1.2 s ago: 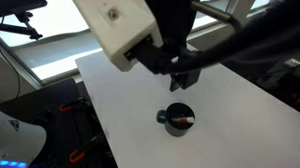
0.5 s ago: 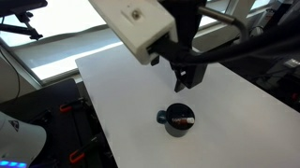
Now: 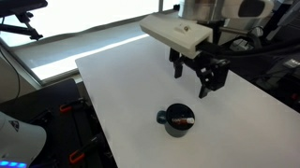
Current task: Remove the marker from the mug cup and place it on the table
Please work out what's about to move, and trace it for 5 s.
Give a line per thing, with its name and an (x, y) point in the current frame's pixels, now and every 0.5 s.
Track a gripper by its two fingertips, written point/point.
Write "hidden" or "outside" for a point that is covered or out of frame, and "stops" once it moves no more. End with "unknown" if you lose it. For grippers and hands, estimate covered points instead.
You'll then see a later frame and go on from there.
dark teal mug: (177, 120) (177, 120) (177, 120) (177, 120) (177, 120) (177, 120) (176, 120) (173, 119) (171, 119) stops
gripper: (202, 95)/(179, 78) (213, 100)/(189, 85) (210, 115)/(191, 96) (206, 118)/(191, 97) (202, 118)/(189, 99) (200, 118)/(188, 99) (194, 119)/(183, 101) (192, 117)/(185, 104) (190, 114)/(188, 110) (190, 113)/(189, 112) (193, 113)/(192, 112)

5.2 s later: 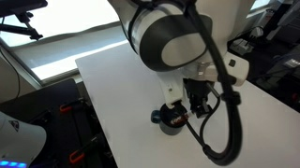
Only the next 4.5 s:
red-brown marker: (180, 119) (189, 114) (200, 98) (211, 80) (205, 62) (189, 62) (178, 78) (172, 86) (173, 88) (173, 89)
gripper: (196, 113)/(195, 111) (205, 106)/(204, 105) (220, 85)/(219, 84) (225, 63)/(224, 63) (211, 46)/(210, 46) (192, 48)/(191, 48) (181, 67)/(180, 67) (178, 76)/(177, 76) (184, 84)/(174, 82) (185, 85)/(175, 83)

